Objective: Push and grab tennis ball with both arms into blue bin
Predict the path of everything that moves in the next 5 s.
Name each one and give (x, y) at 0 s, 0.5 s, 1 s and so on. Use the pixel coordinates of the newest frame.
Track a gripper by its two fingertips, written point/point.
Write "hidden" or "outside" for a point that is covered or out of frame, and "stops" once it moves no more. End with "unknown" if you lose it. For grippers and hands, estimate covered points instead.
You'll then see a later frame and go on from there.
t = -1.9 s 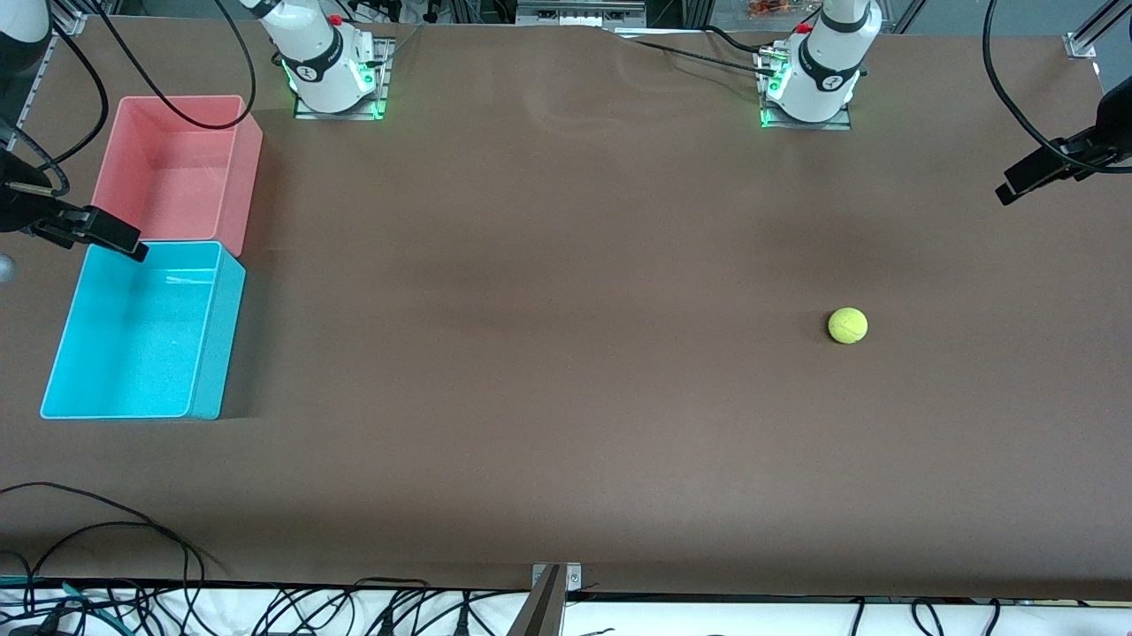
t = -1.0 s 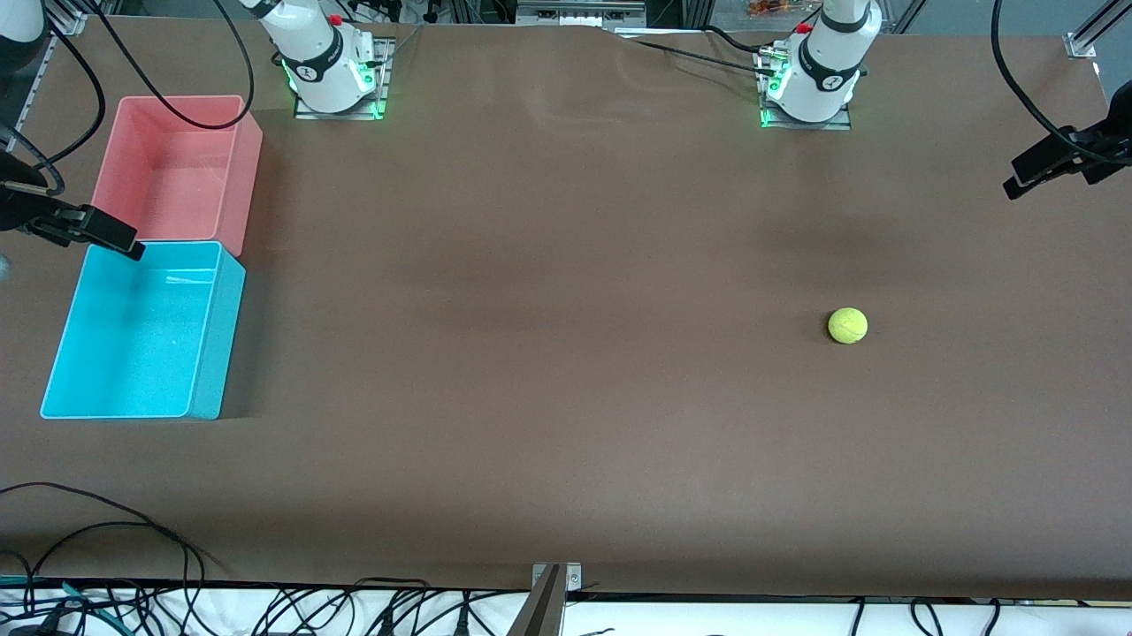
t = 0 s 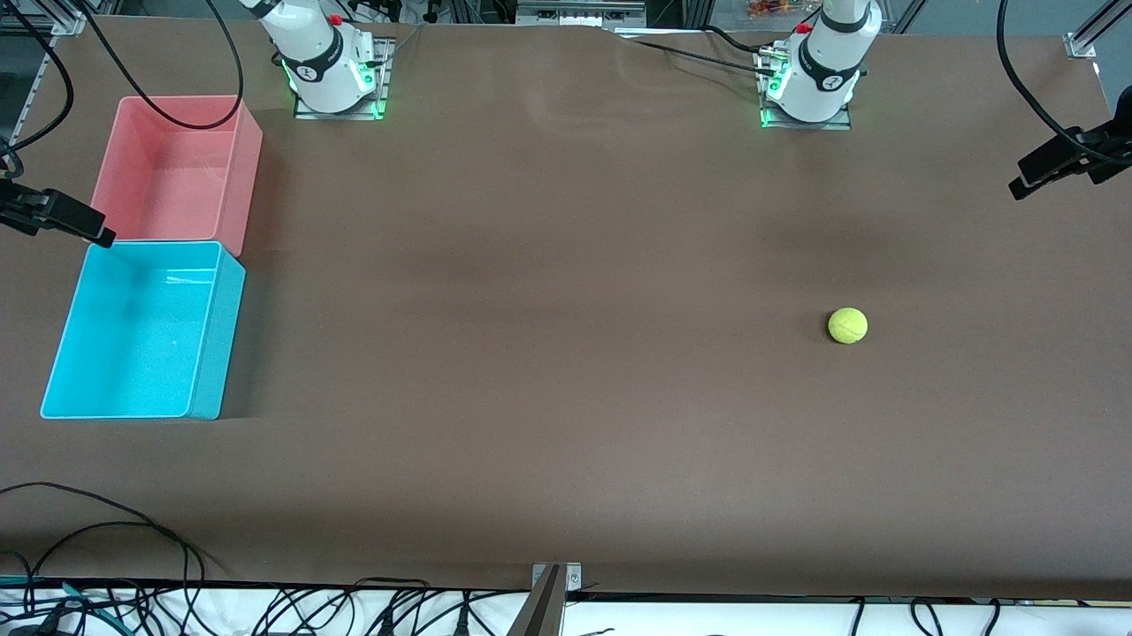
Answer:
robot's left gripper: (1016, 191)/(1088, 177) (1016, 191)/(1088, 177) (1016, 191)/(1088, 177) (1016, 191)/(1088, 177) (1015, 191)/(1087, 177) (1015, 191)/(1087, 177) (1017, 191)/(1088, 177) (1023, 191)/(1094, 176) (1041, 189)/(1115, 171) (1041, 189)/(1115, 171) (1031, 204)/(1107, 186)

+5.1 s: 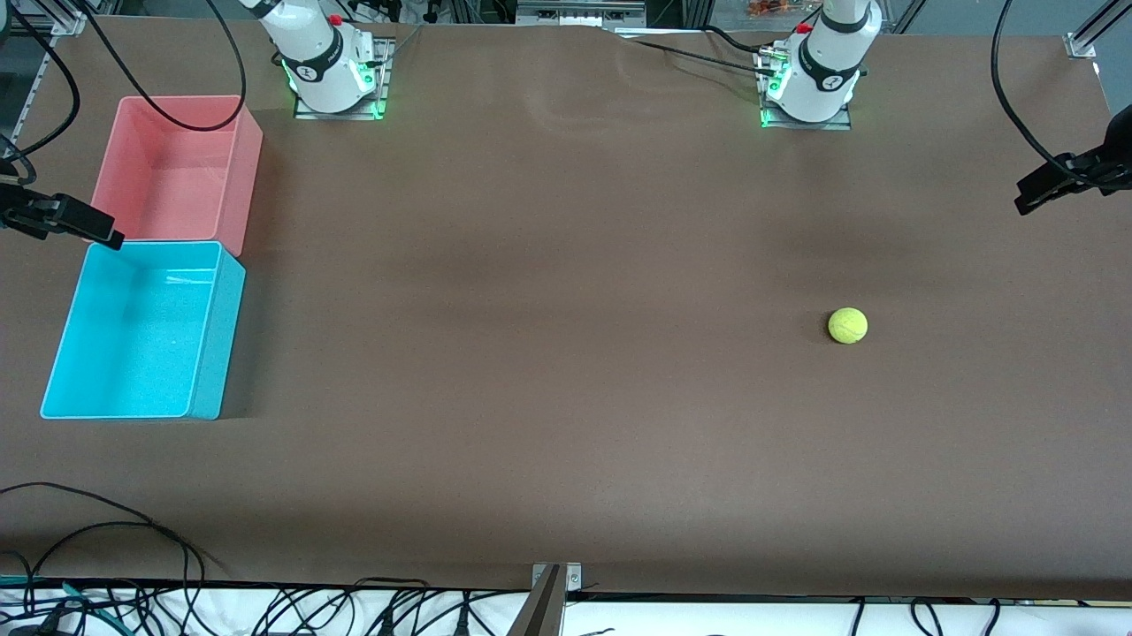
robot's left gripper: (1023, 206)/(1099, 188) (1004, 209)/(1074, 194) (963, 229)/(1024, 216) (941, 252)/(998, 239) (919, 275)/(971, 262) (896, 300)/(944, 288) (877, 316)/(921, 304) (872, 315)/(892, 310) (879, 312)/(880, 313) (886, 314)/(886, 315) (883, 326)/(883, 327)
robot's right gripper: (49, 233)/(117, 242) (53, 235)/(121, 244) (55, 237)/(122, 246) (57, 237)/(123, 246) (59, 238)/(125, 247) (60, 238)/(126, 247) (61, 239)/(127, 248) (68, 241)/(134, 249) stops

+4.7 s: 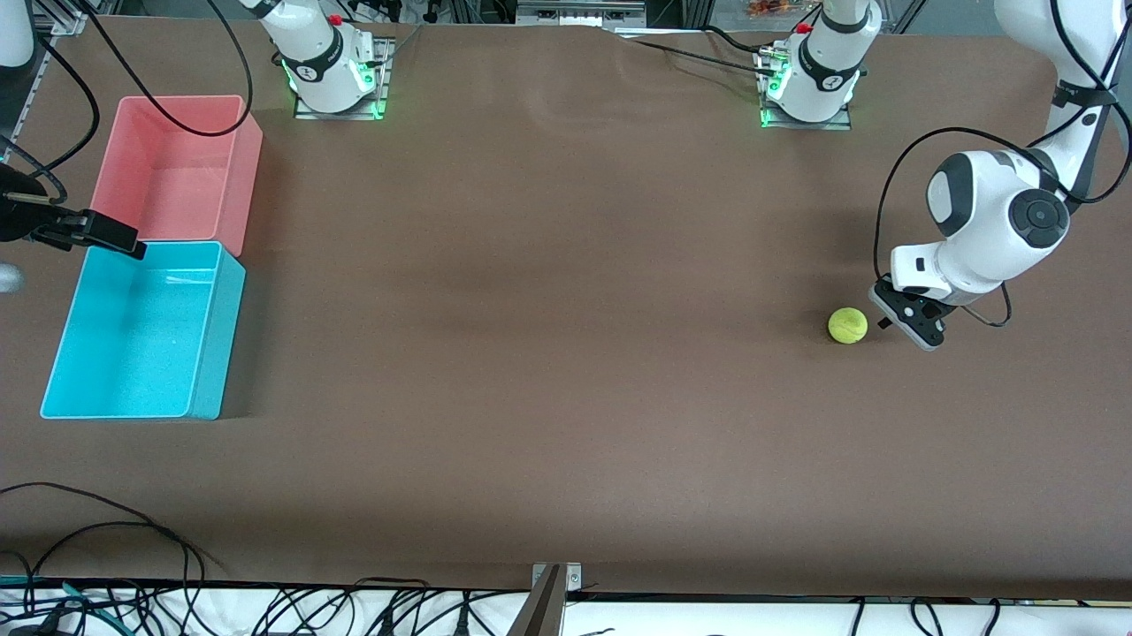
yellow tennis ball: (847, 325) (847, 325) (847, 325) (847, 325) (826, 323) (768, 317) (691, 308) (613, 299) (543, 291) (504, 286) (465, 281)
robot's left gripper: (884, 323)/(884, 323) (889, 328)/(889, 328) (892, 332)/(892, 333) (886, 335)/(886, 336) (871, 334)/(871, 335) (777, 349)/(777, 349) (777, 355)/(777, 355) (776, 354)/(777, 355) (797, 340)/(805, 352) (842, 320)/(876, 359) (873, 303)/(913, 344)
robot's right gripper: (74, 244)/(140, 252) (74, 244)/(140, 252) (77, 245)/(142, 253) (89, 250)/(153, 257) (91, 250)/(155, 257) (92, 250)/(156, 257) (136, 260)/(197, 264) (201, 252)/(257, 254) (250, 254)/(300, 255) (310, 268)/(356, 266) (346, 268)/(391, 267)

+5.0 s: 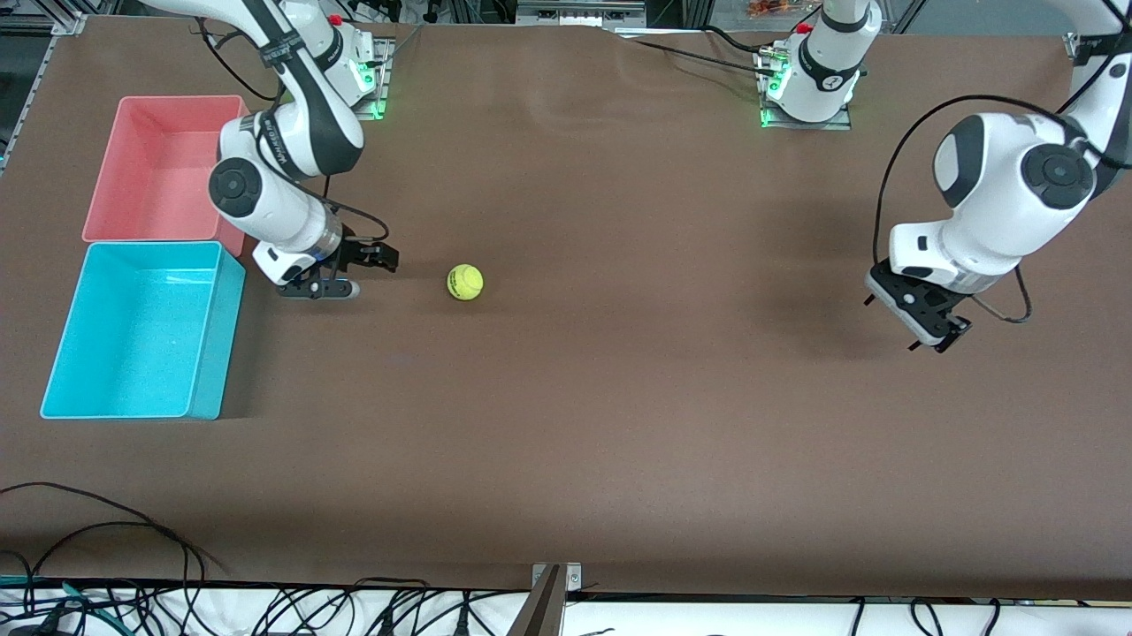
yellow tennis ball: (465, 281) (455, 278) (446, 275) (440, 274) (438, 278) (402, 289) (329, 302) (255, 316) (167, 308) (144, 313) (148, 322)
robot's left gripper: (873, 303)/(913, 344) (968, 277)/(1029, 315) (1016, 219)/(1094, 230) (1036, 194)/(1113, 185) (1000, 195)/(1069, 180) (996, 193)/(1066, 178) stops
robot's right gripper: (346, 268)/(391, 267) (386, 272)/(429, 273) (417, 270)/(459, 270) (417, 274)/(458, 274) (431, 277)/(460, 279) (397, 297)/(427, 299) (337, 321)/(370, 326) (252, 322)/(289, 325) (152, 311)/(189, 310) (134, 320)/(169, 319) (137, 323)/(170, 321)

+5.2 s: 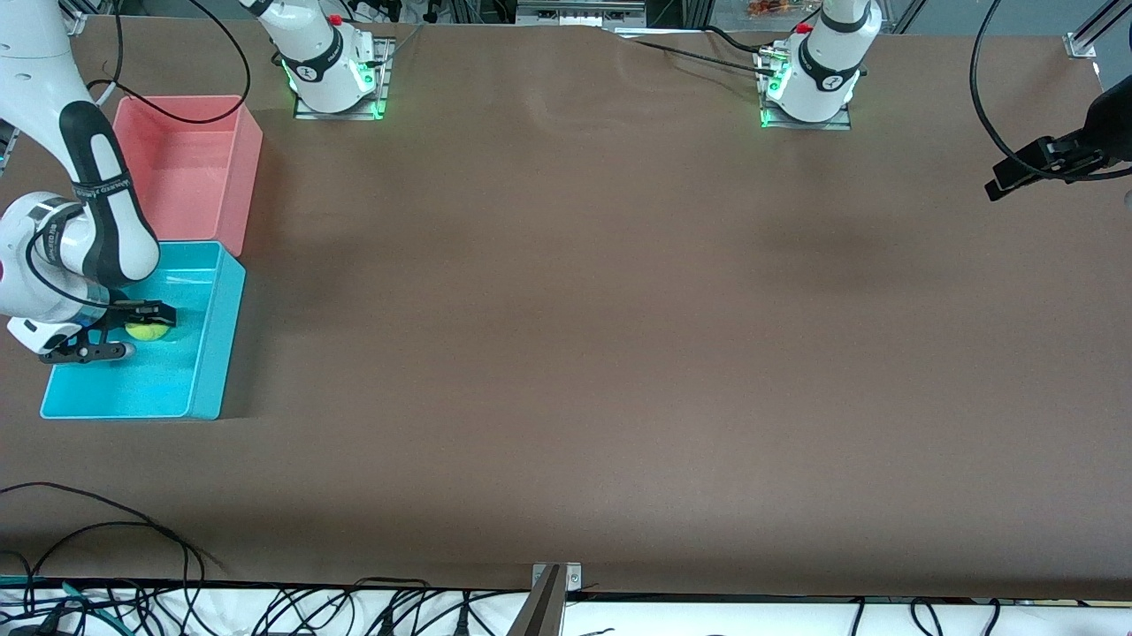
robot's right gripper: (135, 325)/(172, 322) (112, 335)/(163, 331) (82, 342)/(138, 337) (79, 348)/(137, 343) (93, 344)/(152, 342) (105, 326)/(167, 326) (75, 275)/(144, 275) (61, 239)/(132, 236) (76, 247)/(146, 244) (59, 244)/(131, 242) (55, 243)/(127, 242)

